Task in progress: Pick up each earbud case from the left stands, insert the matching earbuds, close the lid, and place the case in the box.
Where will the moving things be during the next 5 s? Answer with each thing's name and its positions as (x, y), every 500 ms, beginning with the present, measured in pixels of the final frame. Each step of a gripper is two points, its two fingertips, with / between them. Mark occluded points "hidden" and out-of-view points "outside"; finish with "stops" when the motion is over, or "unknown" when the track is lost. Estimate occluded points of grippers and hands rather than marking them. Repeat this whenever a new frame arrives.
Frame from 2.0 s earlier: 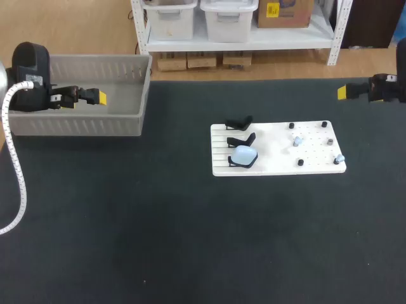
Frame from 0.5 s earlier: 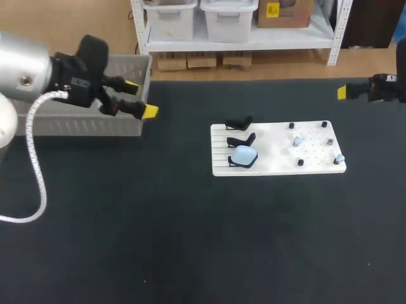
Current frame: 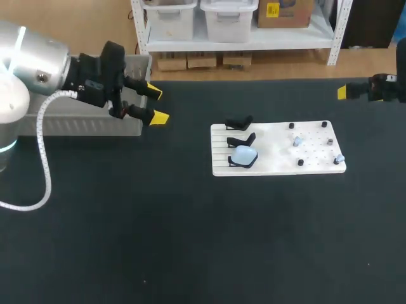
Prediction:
light blue earbud case: (244, 155) (244, 155) (244, 155) (244, 155) (244, 155) (244, 155) (244, 155) (244, 155) (246, 152) (244, 139) (239, 119)
robot's left gripper: (160, 95)/(166, 118) (168, 106)/(170, 129) (209, 124)/(206, 151) (226, 143)/(225, 168) (229, 145)/(232, 173) (231, 144)/(235, 172) (236, 151)/(237, 164) (240, 152)/(241, 165) (243, 155)/(244, 162) (240, 135)/(241, 143) (239, 120)/(240, 128)

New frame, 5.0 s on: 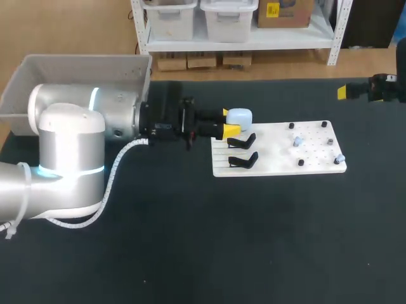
robot's right gripper: (340, 96)/(369, 98) (340, 96)/(369, 97) (330, 95)/(358, 94) (302, 112)/(328, 107) (271, 119)/(298, 112) (248, 126)/(277, 120) (240, 127)/(268, 122) (238, 121)/(266, 118) (241, 116)/(269, 114) (244, 105)/(273, 101) (268, 95)/(298, 93)

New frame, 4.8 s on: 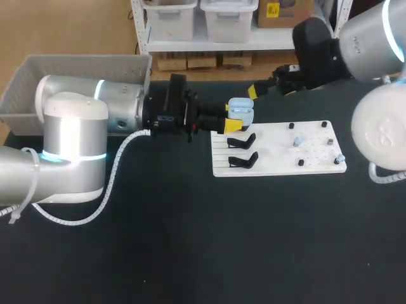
robot's right gripper: (252, 95)/(282, 91) (291, 100)/(323, 98) (311, 117)/(346, 111) (321, 141)/(358, 131) (323, 158)/(360, 147) (327, 160)/(363, 148) (327, 160)/(362, 148) (328, 165)/(361, 150) (333, 163)/(352, 153) (334, 163)/(348, 155) (336, 163)/(347, 156)

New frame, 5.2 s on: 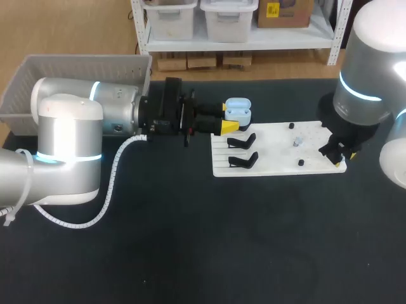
light blue earbud case: (238, 112) (238, 112) (238, 112) (238, 112) (241, 113) (245, 115) (249, 117) stops
light blue earbud: (340, 158) (342, 157) (344, 140) (342, 130) (332, 122) (320, 115) (308, 107) (302, 106) (298, 106) (284, 107) (268, 108)
robot's left gripper: (239, 115)/(238, 123) (239, 115)/(238, 123) (239, 115)/(238, 123) (239, 115)/(238, 123) (239, 115)/(238, 123) (247, 119)/(247, 128) (250, 119)/(251, 128) stops
robot's right gripper: (337, 163)/(347, 157) (339, 159)/(344, 155) (342, 145)/(349, 143) (338, 132)/(345, 131) (331, 124)/(339, 123) (318, 114)/(327, 114) (306, 109)/(314, 109) (292, 107)/(301, 108) (292, 107)/(301, 108) (281, 108)/(289, 111) (265, 109)/(273, 112)

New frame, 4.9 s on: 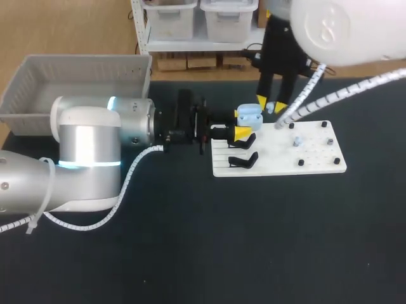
light blue earbud: (270, 108) (258, 111) (258, 113) (258, 116) (258, 118) (257, 119) (256, 119) (256, 120) stops
robot's right gripper: (269, 109)/(276, 112) (256, 112)/(264, 114) (254, 111)/(261, 113) (256, 117)/(264, 118) (258, 120)/(265, 121) (255, 121)/(263, 122) (255, 121)/(262, 123) (256, 122)/(263, 124) (250, 122)/(264, 125) (252, 110)/(297, 118) (286, 119)/(330, 132)

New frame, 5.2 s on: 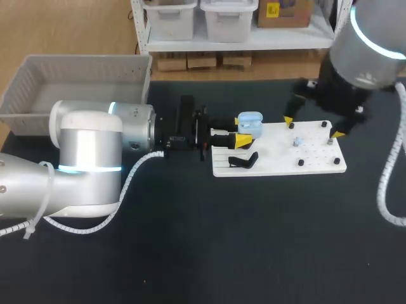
robot's right gripper: (291, 123)/(330, 135) (298, 130)/(333, 137) (292, 133)/(322, 137) (288, 139)/(313, 142) (292, 139)/(309, 142) (292, 142)/(308, 145) (292, 141)/(306, 144) (293, 142)/(305, 144) (293, 143)/(304, 145) (295, 143)/(301, 144) (296, 140)/(302, 141)

